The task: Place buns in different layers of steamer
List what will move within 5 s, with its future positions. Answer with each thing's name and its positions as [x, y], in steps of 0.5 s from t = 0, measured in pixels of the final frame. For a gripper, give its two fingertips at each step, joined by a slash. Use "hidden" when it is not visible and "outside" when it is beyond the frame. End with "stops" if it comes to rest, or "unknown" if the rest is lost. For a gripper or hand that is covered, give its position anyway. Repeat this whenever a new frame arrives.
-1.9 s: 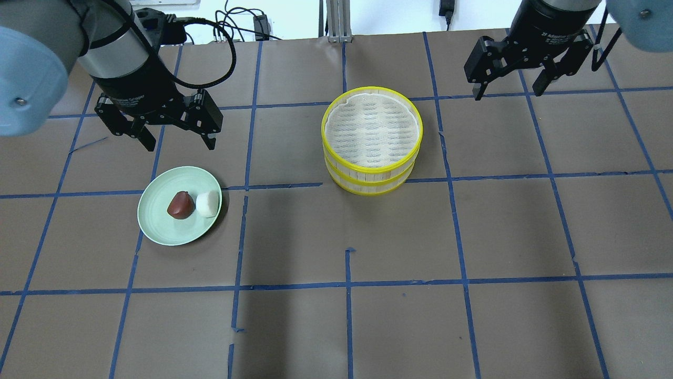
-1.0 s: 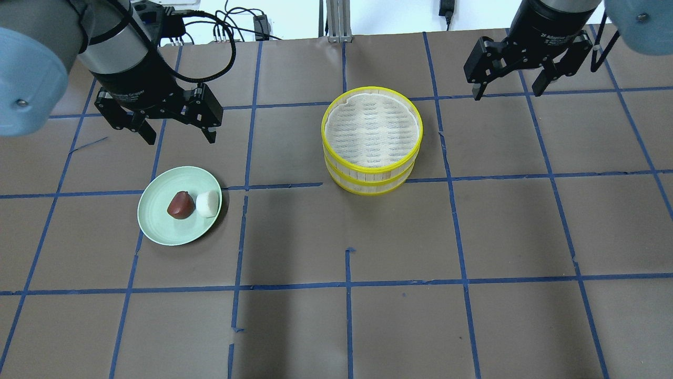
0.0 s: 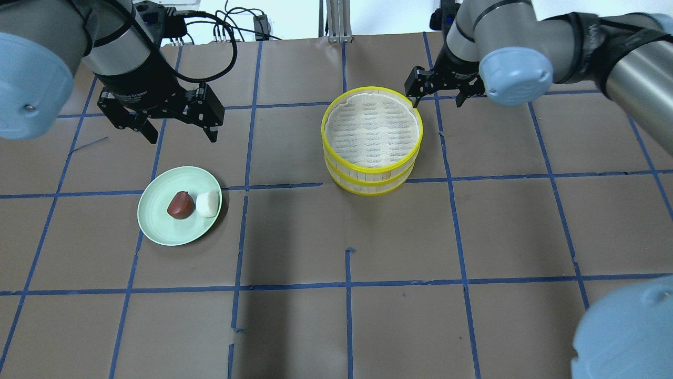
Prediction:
yellow-rimmed steamer tier: [371, 135] [371, 135] [370, 134] [374, 128] [428, 121] [490, 130] [521, 134] [530, 133] [532, 131] [536, 130] [537, 129]
white bun: [207, 204] [207, 204] [207, 204] [207, 204] [207, 204] [207, 204] [207, 204] [204, 200] [200, 193] [221, 163] [288, 146]
robot's left gripper: [159, 140]/[213, 138] [160, 140]/[214, 138] [160, 140]/[214, 138] [154, 140]/[208, 139] [136, 158]/[180, 160] [160, 179]/[195, 180] [180, 193]/[210, 193] [196, 197]/[214, 196] [201, 197]/[209, 197] [218, 157]/[219, 157] [318, 133]/[320, 133]
robot's right gripper: [407, 107]/[447, 107] [400, 125]/[429, 124] [412, 127]/[416, 127] [420, 119]/[423, 118] [473, 106]/[477, 106] [549, 115]/[554, 115] [582, 123]/[586, 122] [591, 121]/[596, 120] [593, 119]/[598, 119] [598, 117]/[603, 117] [599, 117]/[604, 117]

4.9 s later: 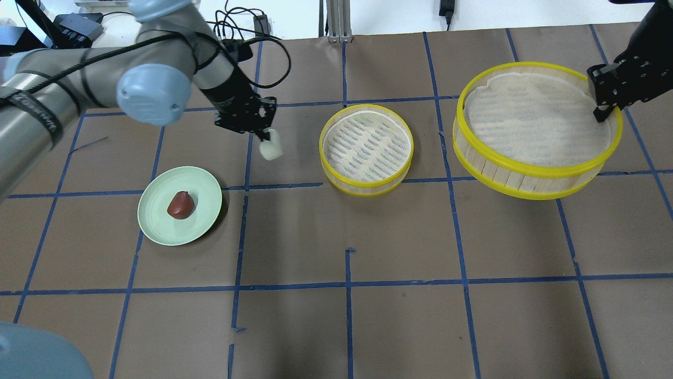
yellow-rimmed steamer tier: [537, 130] [537, 129] [498, 123] [448, 118] [392, 116] [375, 125] [366, 130] [366, 132] stops
white bun: [270, 144] [352, 151] [370, 149] [379, 147] hidden hidden hidden hidden hidden hidden hidden
dark red-brown bun: [181, 205] [181, 205] [181, 205] [181, 205] [181, 205] [181, 205] [178, 204] [177, 188] [197, 163] [227, 139] [282, 124]
robot's left gripper: [297, 134]/[299, 134] [356, 139]/[361, 137] [332, 138]/[361, 128] [232, 138]/[267, 131] [163, 185]/[193, 184] [159, 197]/[187, 197] [170, 212]/[181, 212] [174, 194]/[177, 194] [203, 157]/[206, 157] [214, 144]/[217, 144] [277, 118]/[280, 117]
robot's right gripper: [599, 117]/[604, 117] [599, 116]/[604, 116] [590, 118]/[595, 118] [501, 111]/[505, 111] [432, 121]/[436, 122] [417, 131]/[421, 131] [417, 132]/[420, 132] [414, 133]/[418, 133] [414, 138]/[417, 139] [412, 133]/[421, 134] [441, 108]/[484, 111]

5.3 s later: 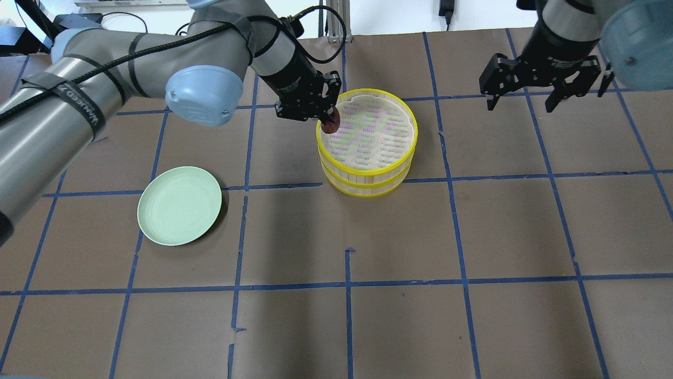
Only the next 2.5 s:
dark red-brown bun: [330, 120] [334, 128] [339, 136] stops
robot's left gripper: [320, 119]/[323, 118] [358, 140]/[362, 138] [351, 133]/[373, 124] [291, 119]/[332, 104] [195, 138]/[248, 130] [176, 117]/[231, 113]
robot's right gripper: [489, 106]/[542, 108] [492, 99]/[550, 100] [490, 96]/[548, 97] [474, 98]/[531, 96] [461, 104]/[518, 99] [454, 106]/[510, 101]

